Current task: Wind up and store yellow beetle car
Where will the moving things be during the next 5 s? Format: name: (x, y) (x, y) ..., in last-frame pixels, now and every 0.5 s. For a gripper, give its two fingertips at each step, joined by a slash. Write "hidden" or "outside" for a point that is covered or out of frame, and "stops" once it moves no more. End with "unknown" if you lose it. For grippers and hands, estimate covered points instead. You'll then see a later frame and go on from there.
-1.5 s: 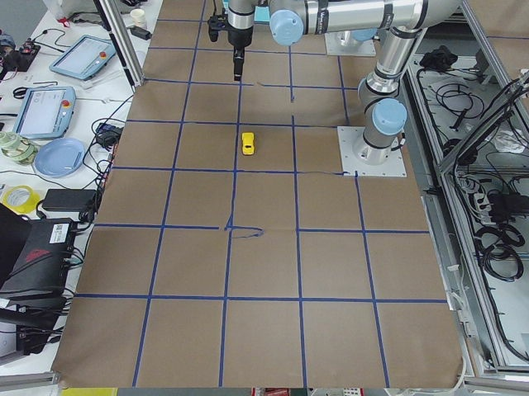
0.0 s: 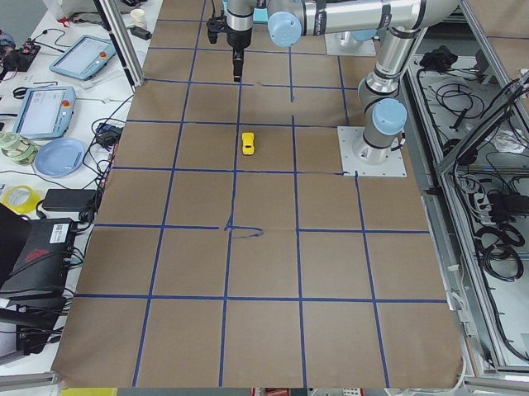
robot's left gripper: (237, 83)/(237, 66) (237, 83)/(237, 66) (237, 83)/(237, 66) (237, 83)/(237, 66) (236, 83)/(237, 66) (233, 92)/(242, 76) (232, 115)/(250, 104) (233, 134)/(253, 129) (240, 143)/(258, 141) stops

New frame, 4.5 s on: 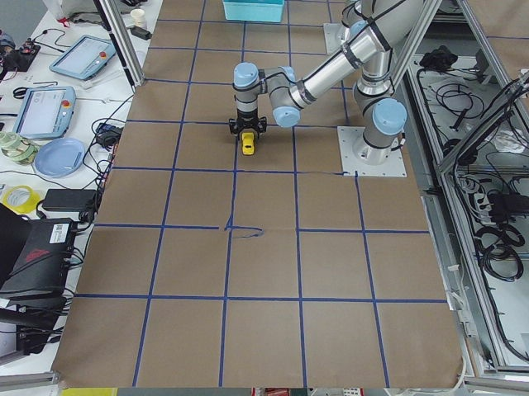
yellow beetle toy car: (248, 144) (248, 144) (247, 144) (246, 145) (245, 146) (245, 153) (245, 161) (246, 163) (246, 158) (244, 126) (242, 93)
robot's left gripper: (240, 140)/(258, 139) (242, 141)/(256, 140) (240, 144)/(253, 143) (240, 145)/(251, 145) (240, 150)/(251, 149) (241, 153)/(252, 152) (241, 160)/(252, 159) (242, 166)/(253, 165) (237, 165)/(256, 164) stops

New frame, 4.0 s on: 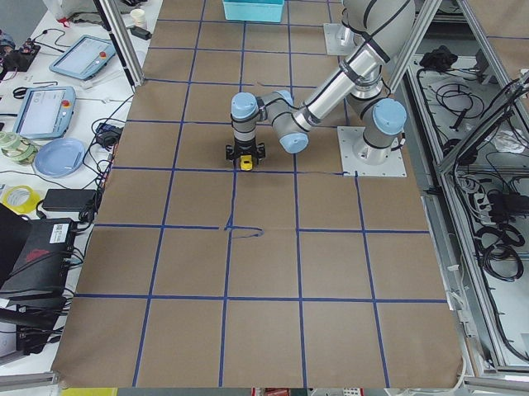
yellow beetle toy car: (246, 159) (244, 127) (242, 94) (240, 62) (240, 52) hidden hidden hidden hidden hidden (240, 50)
robot's left gripper: (237, 165)/(256, 164) (236, 165)/(257, 163) (235, 164)/(256, 163) (226, 150)/(247, 147) (215, 111)/(234, 101) (227, 86)/(235, 69) (237, 82)/(238, 64) stops
robot's right gripper: (262, 1)/outside (262, 1)/outside (262, 1)/outside (261, 2)/outside (257, 5)/outside (253, 11)/(244, 1) (251, 26)/(237, 18) (250, 37)/(234, 34) (248, 44)/(231, 42) (248, 48)/(231, 46) (248, 50)/(232, 49)

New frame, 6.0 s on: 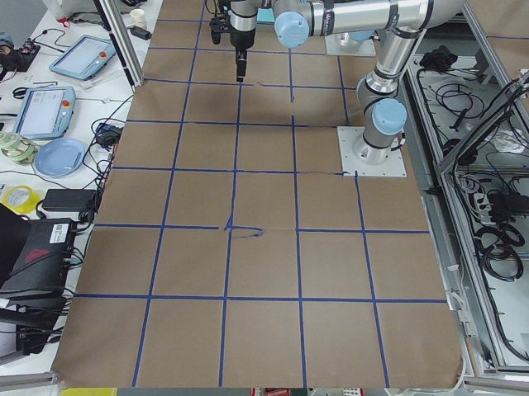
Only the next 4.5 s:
robot's right gripper: (239, 26)/(230, 24) outside outside outside (260, 4)/(252, 5) outside outside outside outside outside

